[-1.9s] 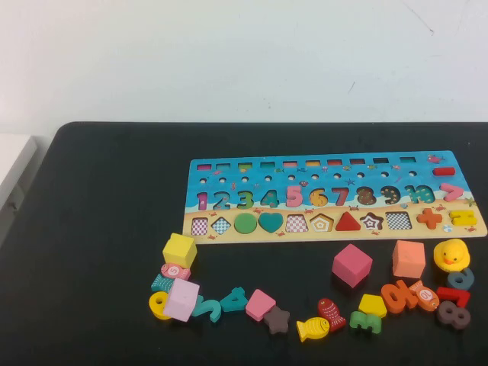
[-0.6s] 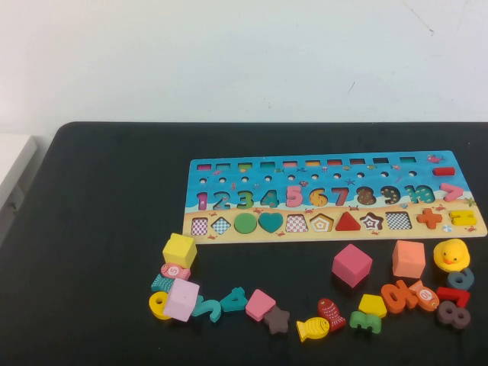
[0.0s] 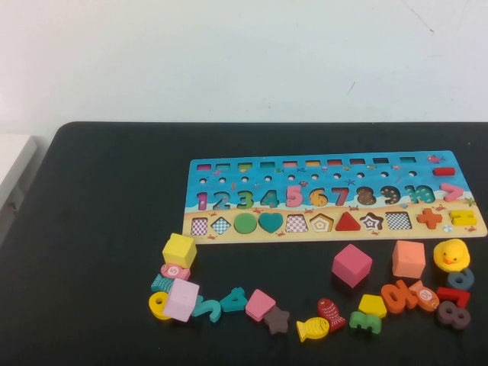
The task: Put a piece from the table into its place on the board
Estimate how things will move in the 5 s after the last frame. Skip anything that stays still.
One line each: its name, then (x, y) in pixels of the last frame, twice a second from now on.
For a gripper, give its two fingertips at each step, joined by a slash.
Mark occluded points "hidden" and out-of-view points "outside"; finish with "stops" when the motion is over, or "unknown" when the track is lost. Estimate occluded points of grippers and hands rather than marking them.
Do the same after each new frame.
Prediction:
green number 3 piece: (365, 323) (365, 323) (365, 323) (365, 323) (365, 323) (365, 323) (369, 332) (375, 345) stops
robot's right gripper: outside outside (449, 290)/(450, 289) (389, 293)/(389, 292) (360, 298)/(377, 275) (362, 313)/(375, 288) (367, 320)/(379, 294) (370, 334)/(381, 307) (356, 313)/(370, 288) (357, 317)/(369, 291) (359, 321)/(369, 295)

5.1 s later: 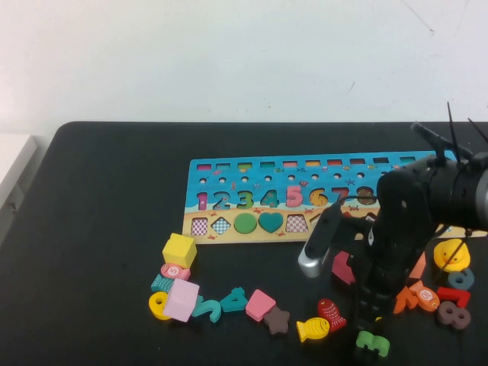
yellow pentagon piece: (371, 311) (371, 272) (335, 214) (330, 217) (324, 220) (322, 221) (324, 220) (323, 221) (321, 222) stops
robot's right gripper: (360, 318)/(368, 296) (353, 277)/(365, 258) (319, 219)/(336, 204) (309, 222)/(327, 209) (309, 223)/(327, 212) (305, 224)/(323, 213) (309, 224)/(327, 212) (309, 227)/(330, 213) (306, 228)/(327, 215) (300, 227)/(321, 216) (300, 171)/(301, 171)

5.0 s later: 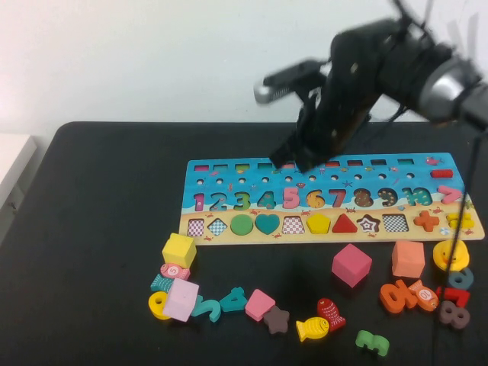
robot's right gripper: (300, 171)/(301, 171) (310, 145)/(311, 144) (452, 233)/(453, 232) outside outside outside outside outside stops

